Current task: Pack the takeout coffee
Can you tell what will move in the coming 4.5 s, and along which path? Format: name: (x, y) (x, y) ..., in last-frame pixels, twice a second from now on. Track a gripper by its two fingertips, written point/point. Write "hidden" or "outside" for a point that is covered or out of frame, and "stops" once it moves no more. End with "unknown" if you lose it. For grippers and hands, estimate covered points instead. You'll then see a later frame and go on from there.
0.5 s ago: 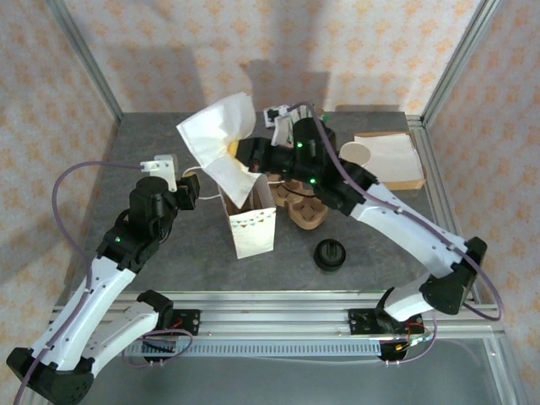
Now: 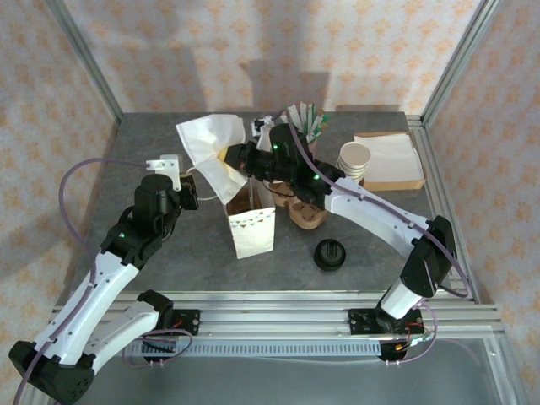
white paper napkin: (215, 155) (227, 167) (239, 179) (243, 181) (246, 181) stops
robot's left gripper: (187, 176)/(188, 176) (188, 177)/(188, 177) (188, 177)/(188, 177) (188, 177)/(188, 177) (188, 177)/(189, 177) (166, 158)/(202, 158) (104, 174)/(142, 156) (136, 206)/(168, 196) (159, 194)/(189, 190) (159, 193)/(189, 190)
robot's right gripper: (222, 156)/(222, 156) (246, 165)/(246, 165) (246, 176)/(246, 176) (243, 183)/(249, 180) (232, 166)/(254, 159) (266, 144)/(296, 137) (403, 151)/(440, 169) (385, 196)/(413, 210) (377, 187)/(404, 198) (376, 183)/(403, 194)

